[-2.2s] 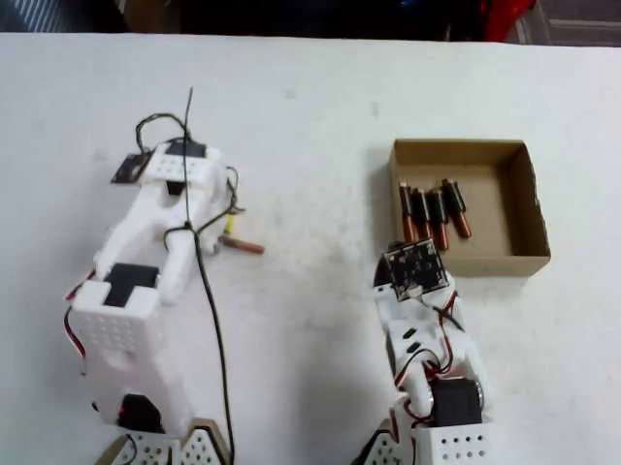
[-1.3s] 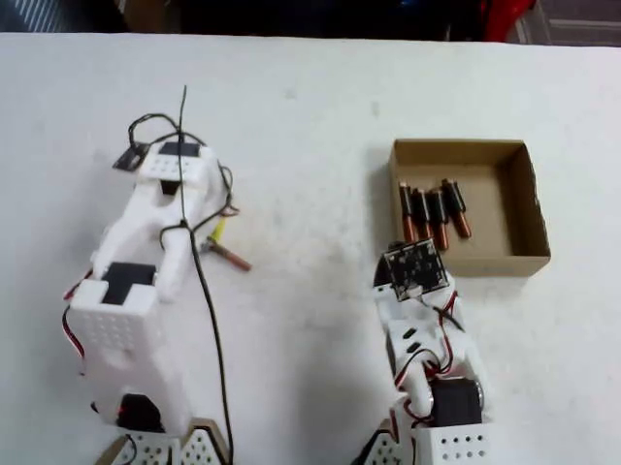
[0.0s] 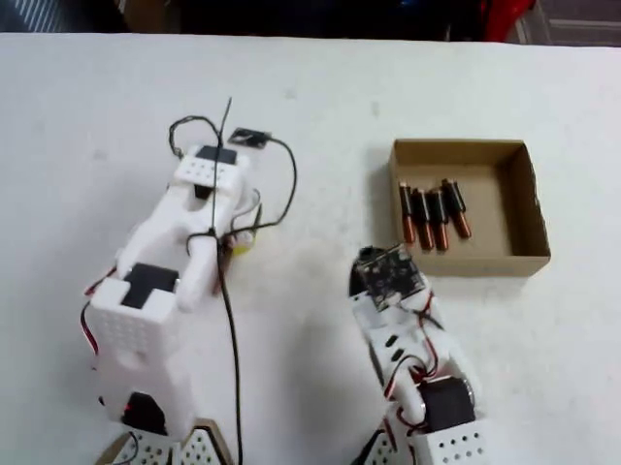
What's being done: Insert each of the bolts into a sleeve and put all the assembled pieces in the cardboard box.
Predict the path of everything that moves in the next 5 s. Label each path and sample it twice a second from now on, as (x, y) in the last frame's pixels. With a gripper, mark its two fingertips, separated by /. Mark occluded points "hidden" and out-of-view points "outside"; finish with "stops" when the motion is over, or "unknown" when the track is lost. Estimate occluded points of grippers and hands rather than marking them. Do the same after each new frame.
copper bolt: (222, 270) (222, 274) (222, 279) (222, 283) (229, 233) (237, 184) (247, 146) (265, 159) (272, 189) (266, 197) (267, 202)
black sleeve: (370, 260) (354, 250) (338, 241) (322, 232) (314, 238) (306, 245) (300, 247) (299, 233) (296, 237) (282, 250) (282, 250)
left gripper: (219, 252)/(233, 252) (219, 257)/(233, 257) (219, 262)/(232, 262) (219, 266)/(232, 267) (224, 222)/(240, 224) (229, 179)/(247, 181) (237, 144)/(258, 148) (253, 154)/(279, 161) (259, 184)/(286, 193) (252, 191)/(281, 198) (253, 196)/(281, 202)
right gripper: (357, 261)/(376, 252) (341, 250)/(361, 241) (325, 239)/(345, 229) (310, 229)/(330, 218) (302, 236)/(322, 225) (294, 242)/(314, 231) (287, 245)/(308, 233) (285, 232)/(308, 219) (283, 235)/(304, 222) (270, 248)/(289, 234) (270, 248)/(290, 234)

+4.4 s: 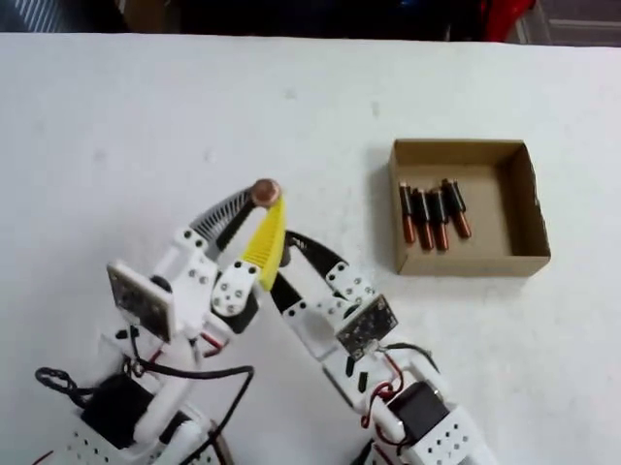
copper bolt: (266, 196) (267, 201) (267, 207) (268, 212) (275, 227) (278, 234) (279, 243) (294, 241) (310, 234) (326, 228) (367, 220)
black sleeve: (282, 250) (282, 250) (282, 251) (282, 251) (282, 251) (282, 251) (282, 251) (296, 246) (310, 240) (326, 234) (367, 227)
left gripper: (252, 190)/(280, 197) (253, 195)/(281, 201) (254, 201)/(281, 206) (255, 206)/(281, 211) (264, 220)/(289, 225) (266, 224)/(293, 229) (263, 216)/(300, 226) (193, 196)/(217, 203) (117, 191)/(124, 193) (131, 219)/(136, 220) (153, 250)/(159, 250)
right gripper: (270, 248)/(289, 233) (270, 248)/(289, 234) (270, 249)/(290, 234) (270, 249)/(290, 234) (270, 249)/(292, 234) (271, 249)/(292, 234) (271, 250)/(292, 236) (283, 241)/(306, 227) (296, 232)/(321, 219) (312, 227)/(337, 214) (351, 219)/(380, 209)

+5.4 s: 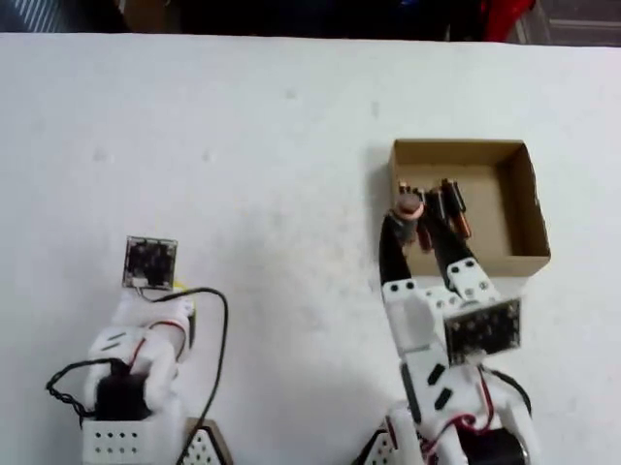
copper bolt: (408, 216) (448, 158) (484, 171) (488, 211) (477, 212) (477, 212) hidden hidden hidden (477, 212) (477, 212)
black sleeve: (407, 224) (446, 165) hidden hidden (474, 202) (474, 202) hidden hidden hidden (474, 202) (474, 202)
right gripper: (389, 216)/(421, 207) (431, 157)/(465, 155) (474, 169)/(496, 170) (476, 201)/(497, 202) (465, 200)/(487, 199) (463, 192)/(489, 191) (436, 179)/(461, 176) (402, 165)/(425, 159) (412, 239)/(429, 234) (416, 278)/(430, 271) (411, 282)/(423, 276)

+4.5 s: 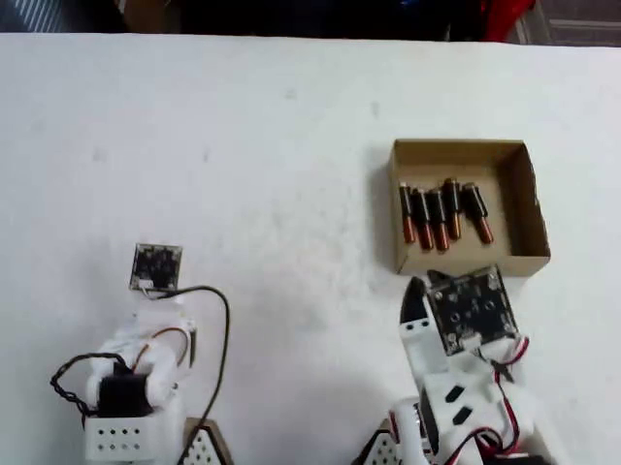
right gripper: (416, 278)/(430, 271) (411, 282)/(423, 276) (406, 286)/(416, 282) (401, 290)/(409, 287) (406, 302)/(415, 300) (407, 313)/(415, 313) stops

